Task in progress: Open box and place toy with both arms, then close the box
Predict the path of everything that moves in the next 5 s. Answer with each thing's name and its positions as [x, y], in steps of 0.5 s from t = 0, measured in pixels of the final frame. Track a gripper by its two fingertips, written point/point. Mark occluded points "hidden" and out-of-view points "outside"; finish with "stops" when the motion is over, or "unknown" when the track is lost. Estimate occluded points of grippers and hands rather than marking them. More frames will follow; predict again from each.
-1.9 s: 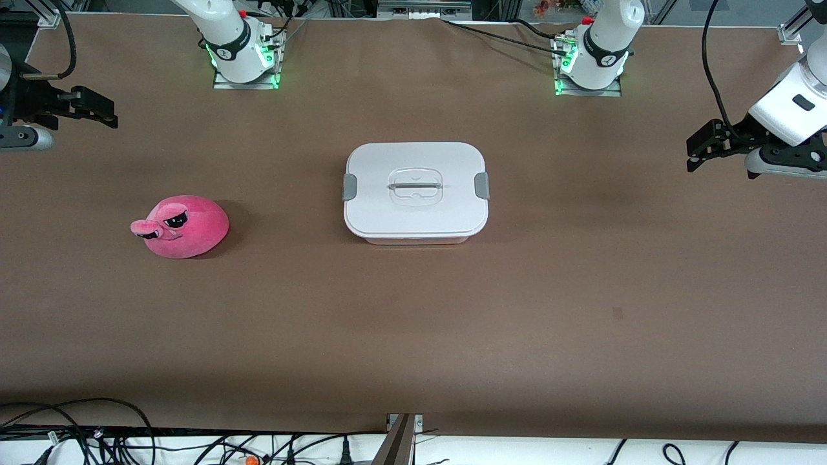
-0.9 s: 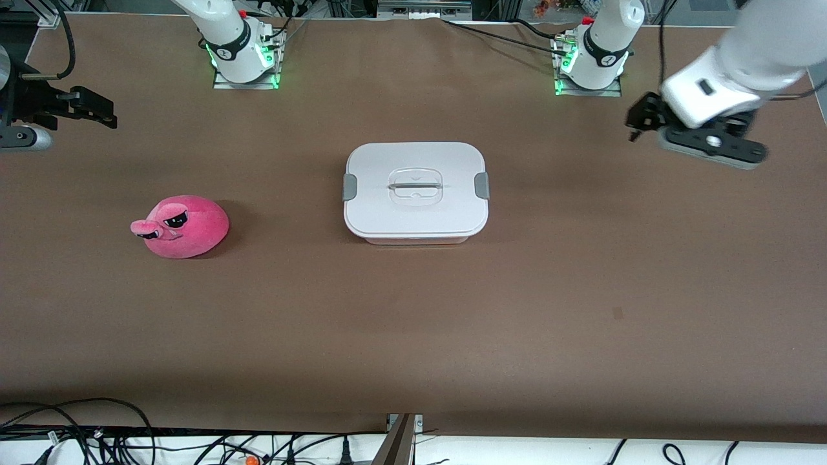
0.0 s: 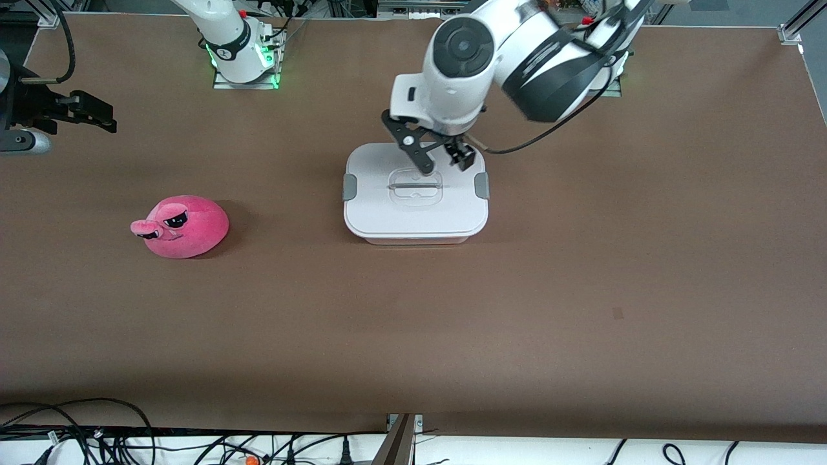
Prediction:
white box lid with grey clips: [416, 190] [416, 190] [416, 190] [416, 190] [457, 182] [499, 174] [611, 193] [668, 206] stops
pink plush toy: [184, 226] [184, 226] [184, 226] [184, 226] [184, 226] [184, 226] [185, 228] [191, 232] [221, 219] [258, 200] [296, 183]
robot's left gripper: [427, 128]/[453, 162] [410, 170]/[421, 209] [408, 165]/[413, 201] [412, 180]/[413, 190] [417, 180]/[418, 183] [487, 162]/[488, 165] [607, 189]/[608, 192] [672, 201]/[672, 205] stops
robot's right gripper: [58, 129]/[112, 127] [60, 140]/[113, 139] [70, 156]/[119, 154] [79, 190]/[121, 179] [112, 200]/[147, 187] [131, 203]/[165, 190] [145, 222]/[178, 207] [168, 231]/[184, 223] [188, 237]/[192, 235] [224, 216]/[227, 214] [293, 170]/[296, 167]

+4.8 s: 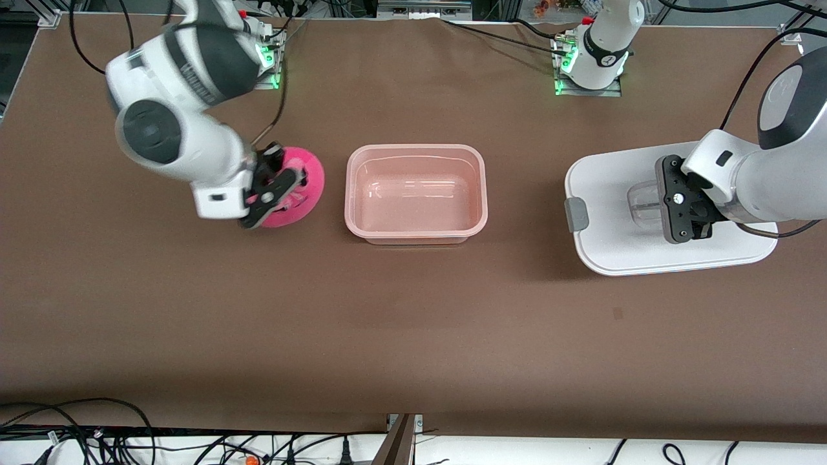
white box lid with grey clips: [672, 208] [672, 208] [673, 209] [674, 209] [675, 209] [675, 209] [673, 209] [672, 208] [618, 210] [529, 202] [439, 199]
pink plush toy: [283, 187] [323, 173] [354, 176] [385, 179] [402, 196] [403, 196] [403, 196] [403, 196] [403, 196] [403, 196] hidden
robot's left gripper: [667, 203]/[668, 206] [668, 203]/[668, 206] [671, 203]/[671, 207] [671, 203]/[671, 207] [671, 203]/[671, 207] [671, 203]/[671, 207] [670, 203]/[671, 207] [667, 202]/[667, 206] [641, 200]/[641, 204] [529, 190]/[528, 193] [425, 192]/[425, 195]
robot's right gripper: [269, 183]/[272, 180] [324, 160]/[327, 157] [367, 164]/[370, 161] [386, 158]/[408, 139] [323, 158]/[362, 136] [162, 197]/[212, 189] [97, 183]/[149, 182] [73, 152]/[127, 156] [71, 135]/[128, 139] [38, 120]/[94, 124] [45, 127]/[99, 129]

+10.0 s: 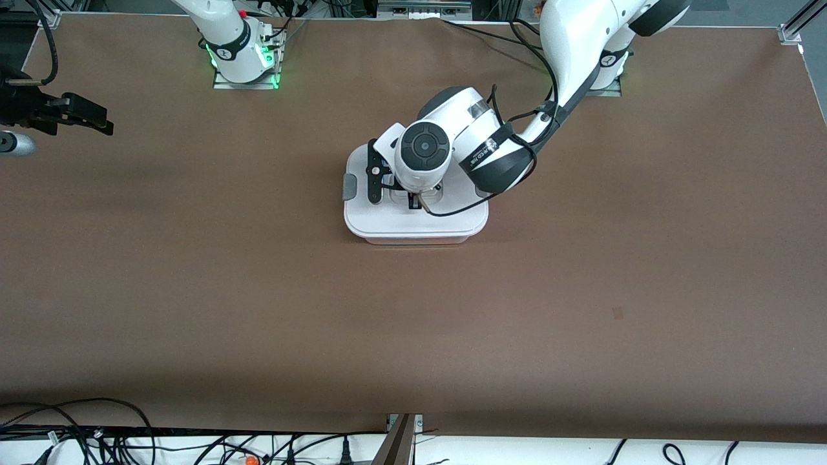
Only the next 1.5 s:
robot's left gripper: [413, 185]/[413, 188] [419, 176]/[419, 196] [493, 164]/[512, 205] [610, 184]/[657, 214]

